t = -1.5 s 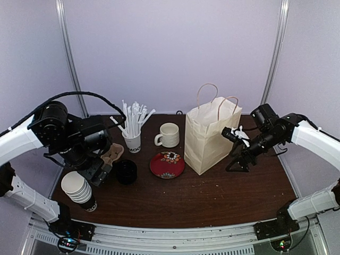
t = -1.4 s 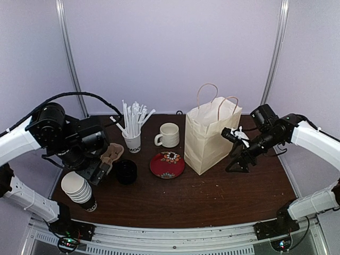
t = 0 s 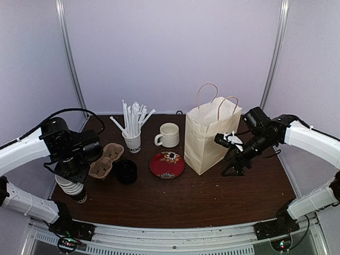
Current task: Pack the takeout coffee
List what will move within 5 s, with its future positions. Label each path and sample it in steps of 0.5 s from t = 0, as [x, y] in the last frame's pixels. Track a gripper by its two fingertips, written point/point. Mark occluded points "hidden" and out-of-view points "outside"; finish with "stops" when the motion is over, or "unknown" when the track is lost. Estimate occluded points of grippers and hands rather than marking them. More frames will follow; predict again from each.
black and white paper cup: [68, 182] [77, 172] [80, 164] [82, 145] [140, 149] [180, 178] [185, 185] stops
stack of paper cups: [72, 186] [81, 178] [85, 176] stops
robot's left gripper: [76, 178]/[77, 178] [84, 168]/[85, 168] [86, 158]/[87, 158] [81, 134]/[82, 134] [147, 150]/[147, 150] [182, 180]/[182, 180] [188, 187]/[188, 187] [191, 184]/[193, 194] [164, 152]/[173, 176] [130, 157]/[140, 168] [130, 168]/[139, 177]
robot's right gripper: [222, 175]/[224, 161] [221, 177]/[223, 163] [221, 180]/[222, 166] [222, 176]/[223, 162] [228, 164]/[232, 152] [234, 167]/[240, 158] stops

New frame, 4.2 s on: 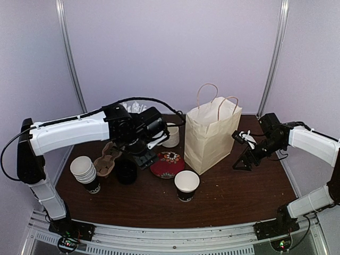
robot's left gripper: [140, 150]/[151, 164] [129, 162]/[140, 173] [131, 170]/[138, 177] [129, 175]/[134, 180] [129, 176]/[133, 180] [129, 174]/[132, 177] [127, 172]/[133, 178] [129, 175]/[133, 179] [130, 176]/[132, 179] [130, 176]/[132, 179] [130, 168]/[131, 168]

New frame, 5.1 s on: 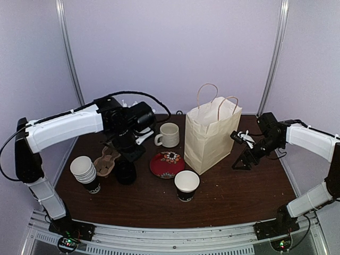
black cup lid: [126, 169] [126, 169] [126, 169] [126, 169] [126, 169] [126, 169] [126, 157] [152, 117] [169, 97] [170, 94] [170, 93]
robot's left gripper: [134, 158]/[134, 158] [126, 166]/[134, 174] [131, 174]/[136, 179] [131, 174]/[135, 178] [130, 173]/[134, 178] [131, 176]/[132, 177] [134, 160]/[134, 161] [162, 119]/[162, 120] [173, 101]/[173, 102] stops
robot's right gripper: [233, 167]/[239, 159] [232, 163]/[237, 155] [231, 165]/[237, 157] [231, 166]/[236, 158] [231, 166]/[236, 158] [231, 166]/[236, 158] [231, 166]/[236, 158] [215, 122]/[217, 115] [182, 91]/[179, 102] [180, 84]/[170, 99] [177, 89]/[169, 101]

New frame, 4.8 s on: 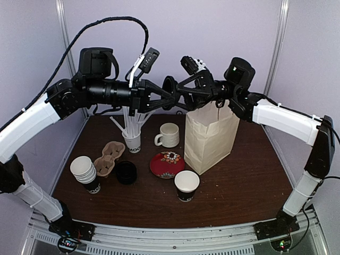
black cup lid: [170, 93] [171, 92] [184, 118] [192, 152] [191, 172] [188, 178] stops
robot's left gripper: [173, 99]/[173, 100] [173, 97]/[175, 101] [147, 115]/[156, 128] [130, 118]/[145, 128] [113, 119]/[130, 124] [113, 117]/[130, 122] [113, 117]/[130, 122] [114, 118]/[131, 123] [131, 125]/[144, 129] [152, 166]/[164, 169] [158, 176]/[170, 176]
robot's right gripper: [178, 87]/[168, 101] [177, 91]/[169, 101] [180, 111]/[181, 108] [200, 160]/[200, 145] [195, 177]/[193, 162] [194, 183]/[191, 167] [192, 186]/[189, 170] [190, 187]/[187, 168] [202, 174]/[200, 152] [218, 179]/[221, 171] [200, 175]/[204, 173]

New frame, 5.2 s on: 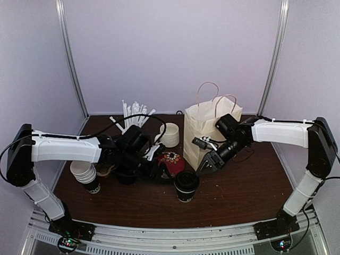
robot's left gripper: [160, 180]/[172, 180] [162, 181]/[172, 181] [165, 181]/[173, 181] [170, 180]/[178, 180] [171, 178]/[177, 178] [170, 178]/[177, 178] [170, 178]/[177, 178] [172, 178]/[177, 178] [171, 175]/[178, 178] [167, 172]/[177, 180] [169, 162]/[179, 169]
robot's right gripper: [197, 175]/[201, 174] [192, 178]/[196, 176] [190, 181]/[195, 178] [191, 182]/[196, 179] [192, 181]/[197, 176] [202, 179]/[206, 175] [199, 180]/[202, 179] [201, 184]/[204, 184] [201, 182]/[204, 181] [204, 177]/[207, 173] [203, 186]/[206, 177]

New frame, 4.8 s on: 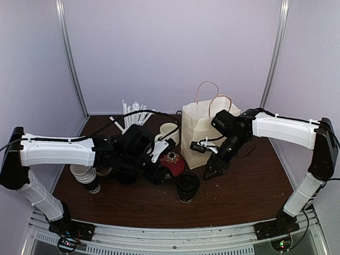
robot's left gripper: [163, 169]/[173, 178] [177, 170]/[187, 175] [176, 175]/[184, 178] [173, 173]/[181, 176] [169, 166]/[174, 167] [173, 171]/[179, 171] [174, 172]/[179, 172] [174, 173]/[177, 174] [168, 172]/[174, 173] [158, 149]/[169, 154] [133, 100]/[152, 111]
robot's right gripper: [204, 180]/[207, 173] [202, 189]/[205, 180] [204, 182]/[209, 173] [202, 187]/[206, 181] [196, 188]/[199, 186] [196, 188]/[199, 186] [195, 188]/[199, 186] [196, 188]/[200, 185] [198, 181]/[202, 175] [201, 175]/[204, 161] [191, 165]/[191, 146]

